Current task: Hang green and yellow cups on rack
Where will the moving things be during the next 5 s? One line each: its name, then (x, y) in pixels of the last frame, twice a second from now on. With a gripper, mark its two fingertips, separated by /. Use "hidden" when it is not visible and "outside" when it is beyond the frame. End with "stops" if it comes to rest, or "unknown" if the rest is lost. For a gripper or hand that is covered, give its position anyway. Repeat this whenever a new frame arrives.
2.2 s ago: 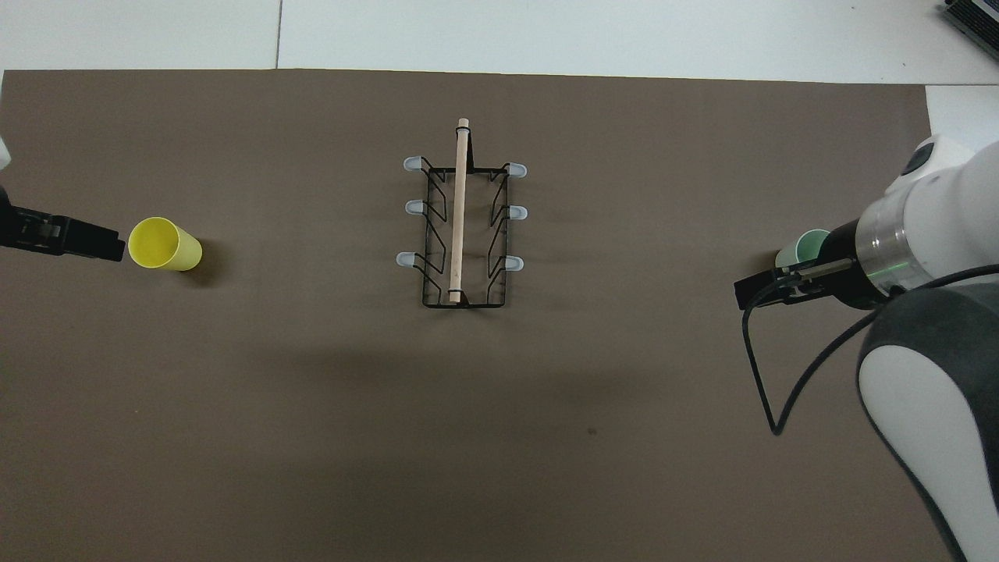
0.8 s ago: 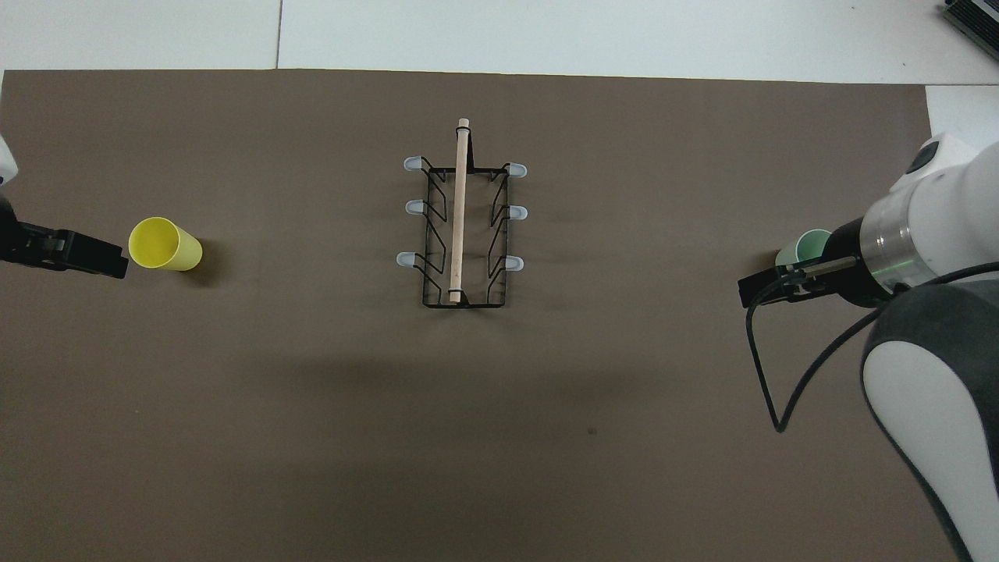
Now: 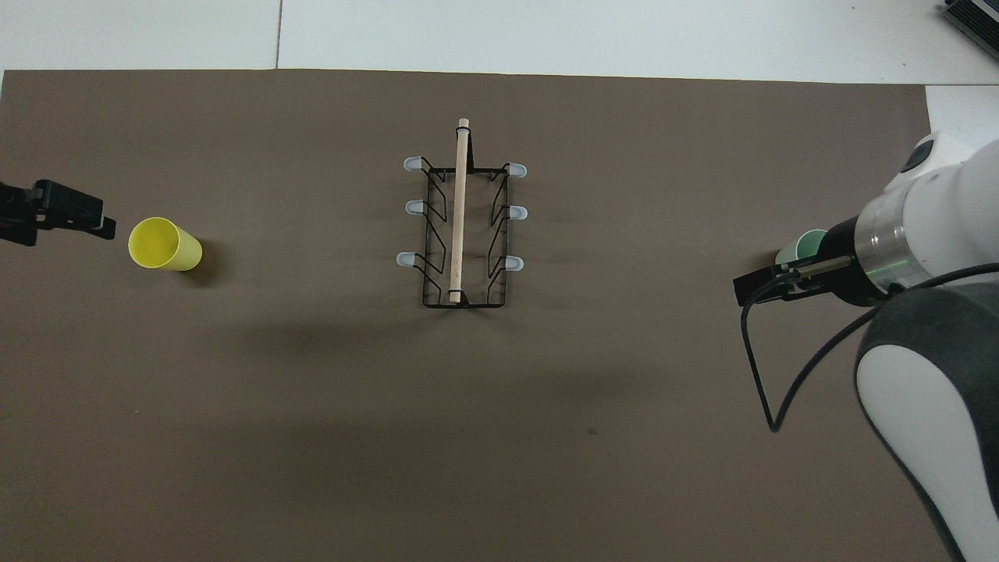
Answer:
yellow cup: (164, 245) (164, 245) (164, 245) (164, 245) (164, 245) (164, 245) (169, 238) (175, 227) (182, 218) (189, 202) (194, 181)
robot's left gripper: (106, 229)/(32, 236) (85, 180)/(33, 221) (102, 167)/(66, 220) (95, 156)/(79, 213) (103, 179)/(99, 235) (123, 212)/(134, 263) (137, 218)/(154, 267) (165, 209)/(184, 256) (181, 201)/(202, 248) (193, 192)/(208, 227) (198, 159)/(201, 200)
robot's right gripper: (819, 282)/(744, 295) (796, 280)/(721, 293) (793, 260)/(730, 294) (863, 244)/(813, 303) (855, 241)/(833, 308) (808, 223)/(808, 288) (768, 231)/(781, 288) (754, 235)/(769, 288) (775, 238)/(794, 288) (794, 231)/(814, 280) (799, 232)/(819, 281)

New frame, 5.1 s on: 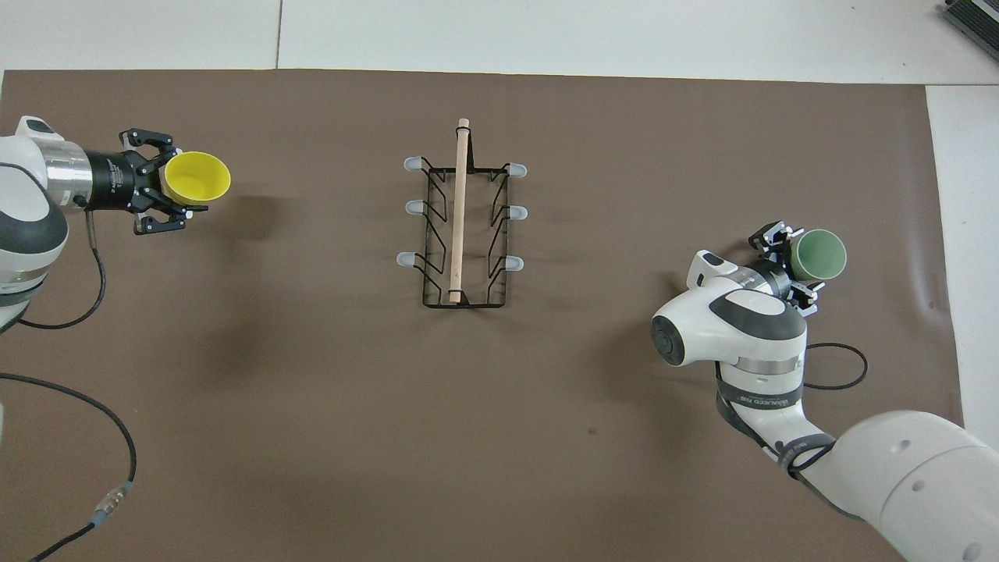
yellow cup: (195, 178) (197, 166) (223, 179) (299, 208) (348, 226) (363, 232) (377, 241) (397, 254) (414, 263) stops
green cup: (815, 256) (819, 259) (808, 260) (791, 261) hidden (681, 263) (672, 244) (698, 233) (713, 252) (655, 261) (566, 261)
robot's left gripper: (198, 154)/(199, 196) (194, 141)/(182, 184) (222, 154)/(199, 196) (287, 173)/(259, 211) (344, 202)/(311, 235) (376, 209)/(342, 238) (400, 221)/(365, 248) (415, 225)/(366, 260) (419, 212)/(364, 247) (352, 188)/(285, 204) (248, 210)/(174, 204)
robot's right gripper: (799, 233)/(819, 282) (805, 239)/(818, 272) (779, 236)/(789, 272) (768, 249)/(765, 289) (740, 247)/(724, 288) (681, 244)/(659, 284) (651, 216)/(627, 260) (682, 215)/(669, 265) (692, 228)/(680, 283) (639, 232)/(624, 285) (531, 232)/(510, 280)

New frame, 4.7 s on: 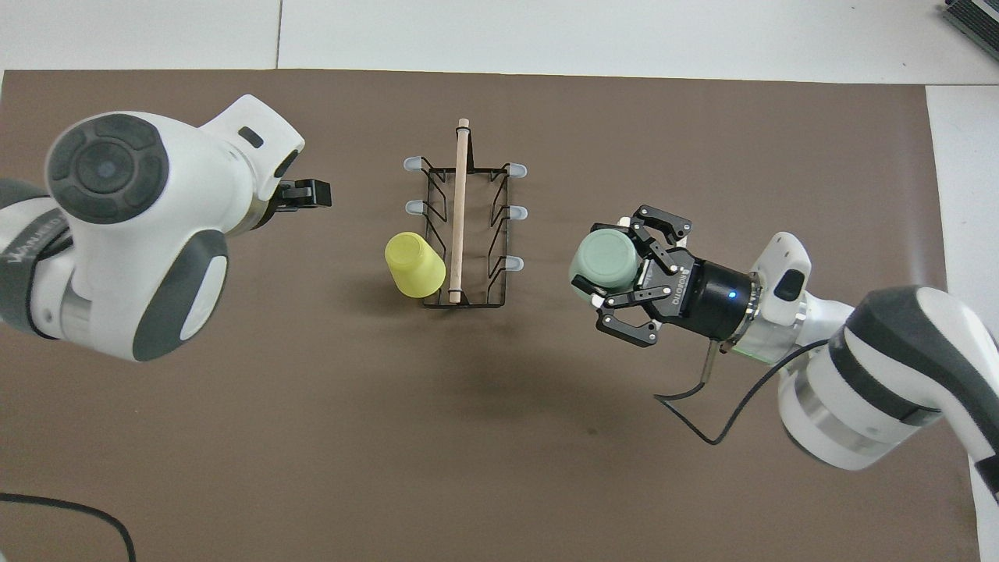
green cup: (604, 261) (534, 260) (520, 244) (509, 247) (510, 266) (513, 277) (507, 276) stops
robot's left gripper: (309, 198)/(238, 203) (195, 226)/(120, 213) (121, 247)/(45, 230) (89, 243)/(9, 225) (82, 245)/(1, 235) (95, 243)/(15, 237) (95, 246)/(14, 238) stops
robot's right gripper: (587, 229)/(570, 277) (519, 228)/(497, 274) (509, 210)/(488, 253) (496, 219)/(476, 259) (500, 237)/(480, 275) (502, 250)/(483, 286) (514, 246)/(487, 298) (521, 243)/(491, 295) (521, 242)/(487, 298) (555, 205)/(528, 272) (597, 217)/(586, 290)

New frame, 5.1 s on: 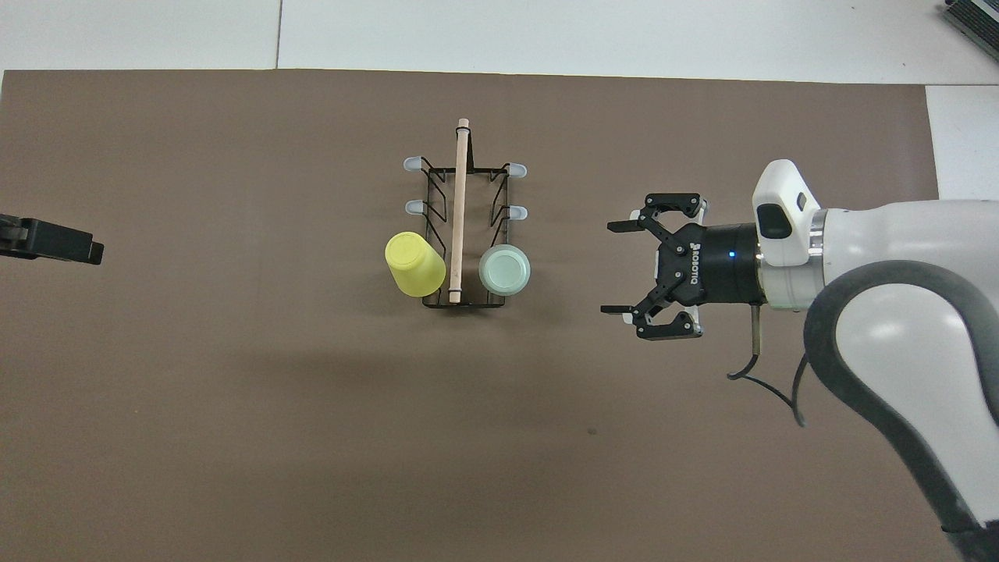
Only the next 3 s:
robot's right gripper: (612, 231)/(605, 305) (672, 260)/(661, 329) (749, 260)/(717, 314) (820, 264)/(766, 296) (816, 264)/(754, 289) (835, 267)/(771, 286) (837, 267)/(772, 286)

